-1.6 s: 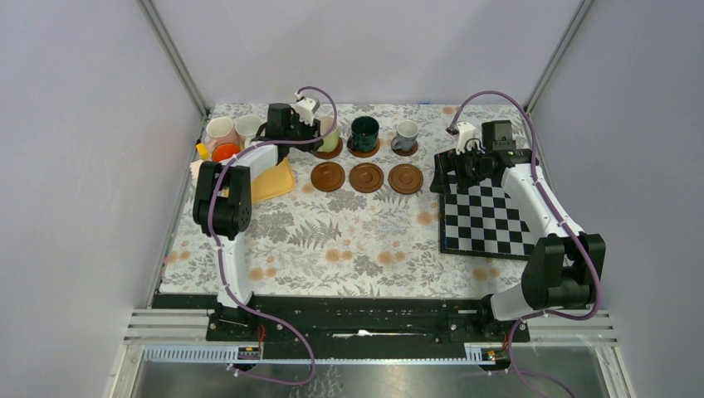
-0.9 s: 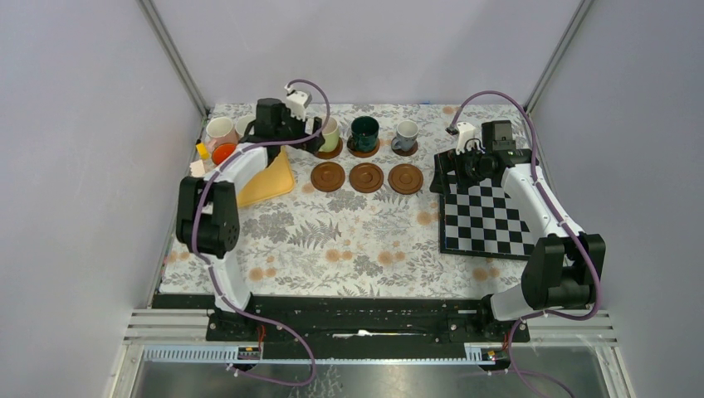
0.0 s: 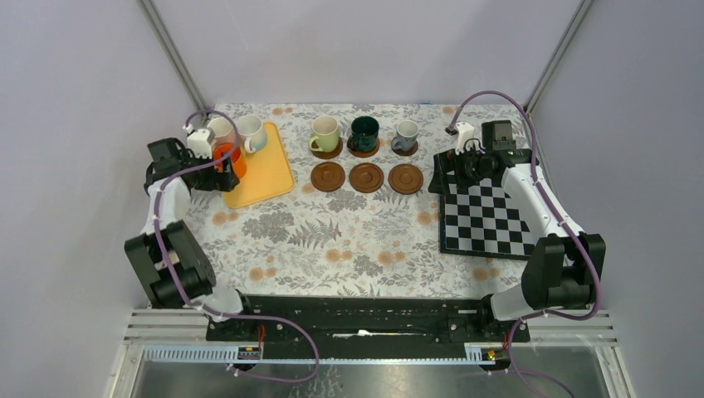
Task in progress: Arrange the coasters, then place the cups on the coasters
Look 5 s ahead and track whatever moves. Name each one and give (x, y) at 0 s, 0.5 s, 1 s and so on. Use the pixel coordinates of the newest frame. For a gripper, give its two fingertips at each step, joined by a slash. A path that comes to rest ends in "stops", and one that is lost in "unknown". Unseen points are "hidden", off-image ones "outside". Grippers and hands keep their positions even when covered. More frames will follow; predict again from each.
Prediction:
orange mug: (229, 161) (229, 161) (229, 161) (233, 162) (247, 167) (276, 167) (330, 166) (375, 162) (397, 162) (403, 164) (408, 167)
robot's left gripper: (211, 177)/(238, 180) (208, 184)/(227, 186) (214, 177)/(225, 179) (225, 174)/(229, 175) (238, 183)/(241, 184) (256, 180)/(259, 182) (315, 183)/(318, 185) (366, 176)/(369, 178) (384, 174)/(388, 176) (392, 175)/(395, 176) (397, 178)/(400, 180)
robot's right gripper: (429, 189)/(451, 180) (429, 191)/(451, 182) (429, 191)/(451, 182) (429, 191)/(451, 182) (429, 192)/(451, 183) (428, 191)/(450, 182) (429, 186)/(453, 181) (434, 183)/(458, 179) (446, 178)/(471, 178) stops

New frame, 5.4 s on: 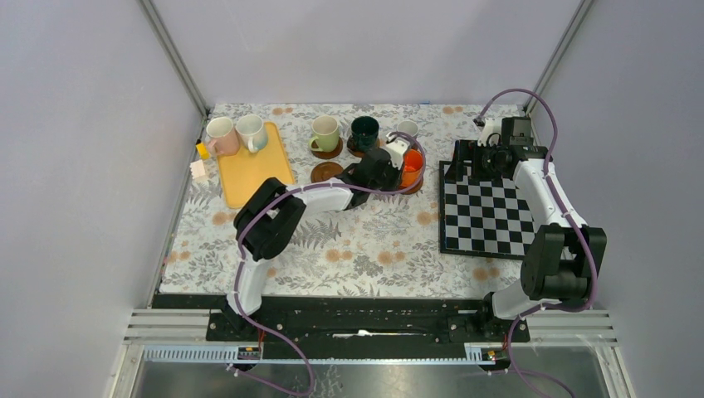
robot's left gripper: (398, 179)/(401, 180) (399, 179)/(402, 181) (399, 179)/(402, 181) (397, 181)/(400, 182) (396, 180)/(401, 183) (387, 172)/(411, 186) (370, 156)/(396, 171) (294, 148)/(323, 151) (257, 167)/(286, 162) (254, 164)/(283, 158) (256, 161)/(282, 155)

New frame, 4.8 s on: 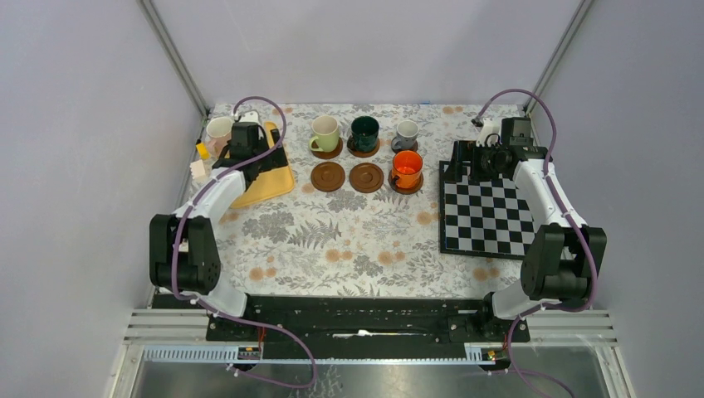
white and light blue mug: (251, 133) hidden hidden hidden hidden (252, 134) (260, 143) (271, 154) (272, 152) (269, 151) (294, 158)
robot's left gripper: (255, 164)/(282, 158) (259, 156)/(283, 150) (251, 157)/(272, 151) (247, 151)/(265, 147) (249, 148)/(258, 146) (253, 147)/(257, 146) (267, 161)/(271, 160) (267, 168)/(271, 168) (265, 165)/(275, 165) (268, 167)/(272, 167) (265, 168)/(269, 168)

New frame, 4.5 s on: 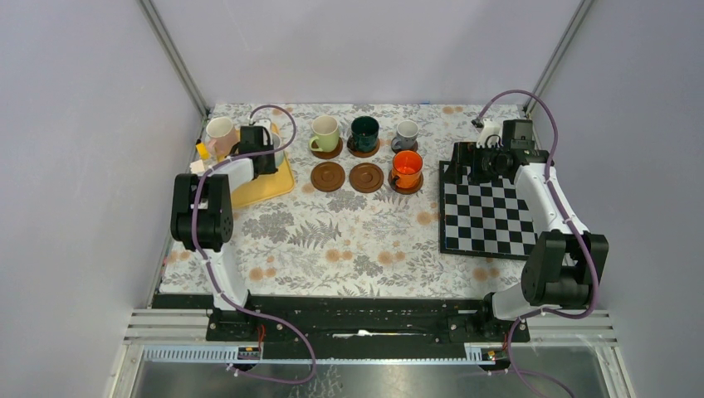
white and light blue mug: (268, 151) (295, 158) (322, 166) (347, 164) (361, 166) (367, 168) stops
robot's left gripper: (268, 167)/(272, 167) (265, 168)/(269, 168) (305, 188)/(309, 189) (342, 178)/(346, 179) (353, 183)/(356, 184) (358, 183)/(361, 185) (359, 184)/(363, 186) (355, 177)/(371, 183) (353, 173)/(369, 179) (339, 176)/(366, 188) (287, 162)/(316, 169)

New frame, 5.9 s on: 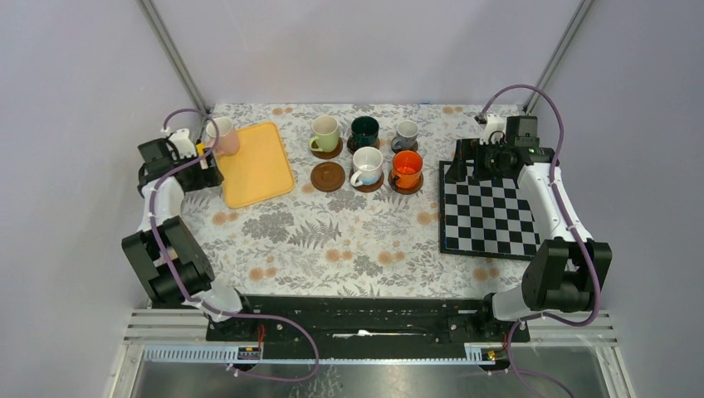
pink mug: (222, 136) (222, 136) (223, 136) (224, 133) (224, 136) (238, 141) (262, 148) (317, 158) (319, 160) stops
robot's left gripper: (197, 181)/(223, 177) (199, 163)/(217, 162) (208, 148)/(221, 150) (218, 145)/(225, 146) (222, 149)/(225, 149) (228, 161)/(231, 161) (258, 163)/(262, 164) (308, 173)/(311, 175) (312, 180)/(315, 182) (314, 176)/(317, 178) (315, 175)/(318, 177)

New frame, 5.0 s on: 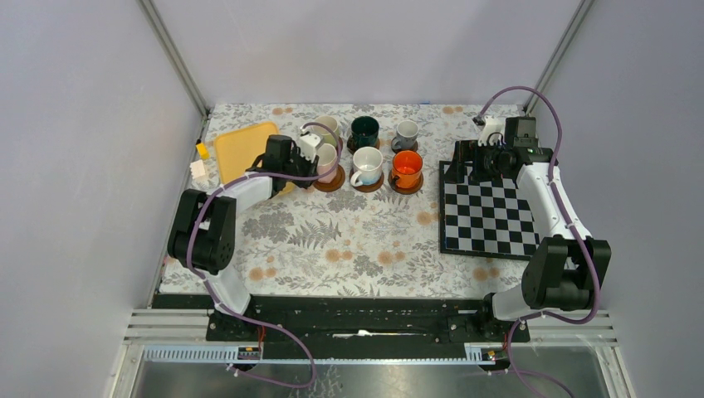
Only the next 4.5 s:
yellow tray: (255, 165) (255, 165) (255, 165) (255, 165) (255, 165) (255, 165) (255, 165) (253, 174) (251, 187) (251, 204)
robot's left gripper: (315, 175)/(318, 177) (317, 175)/(320, 177) (316, 175)/(321, 178) (311, 171)/(326, 181) (300, 165)/(323, 180) (245, 157)/(272, 159) (219, 184)/(231, 181) (221, 176)/(223, 175) (219, 193)/(219, 193) (220, 200)/(220, 200)

